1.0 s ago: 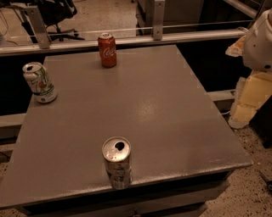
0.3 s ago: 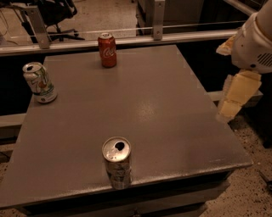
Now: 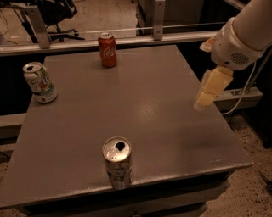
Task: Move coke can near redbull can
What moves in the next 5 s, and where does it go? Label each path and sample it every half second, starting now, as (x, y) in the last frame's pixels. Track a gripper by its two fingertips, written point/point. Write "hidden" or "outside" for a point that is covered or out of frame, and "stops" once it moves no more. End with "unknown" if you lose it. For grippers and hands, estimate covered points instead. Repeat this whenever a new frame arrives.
red coke can: (108, 50) (108, 50) (108, 50) (108, 50) (108, 50) (108, 50) (108, 50) (107, 50) (105, 50) (104, 48) (113, 54)
robot gripper: (198, 106)/(201, 47) (172, 87)/(182, 37) (159, 76)/(174, 31) (147, 73)/(165, 30) (132, 69)/(152, 29) (121, 66)/(142, 30) (110, 65)/(132, 31) (101, 62)/(119, 35) (96, 55)/(102, 42) (95, 52)/(101, 40) (105, 59)/(110, 45)

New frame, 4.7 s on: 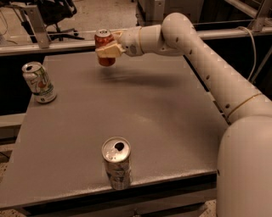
red coke can: (105, 48) (116, 57) (119, 60) (117, 65) (113, 79) (114, 96) (120, 112) (127, 118) (137, 125) (145, 132) (150, 141)
robot gripper: (96, 52)/(102, 39) (109, 63)/(114, 47) (112, 66)/(117, 50) (111, 71)/(114, 54) (108, 86)/(110, 68) (110, 106)/(111, 84) (117, 124)/(116, 98) (126, 130)/(123, 103) (136, 137)/(132, 109) (146, 144)/(139, 115) (154, 156)/(141, 122)

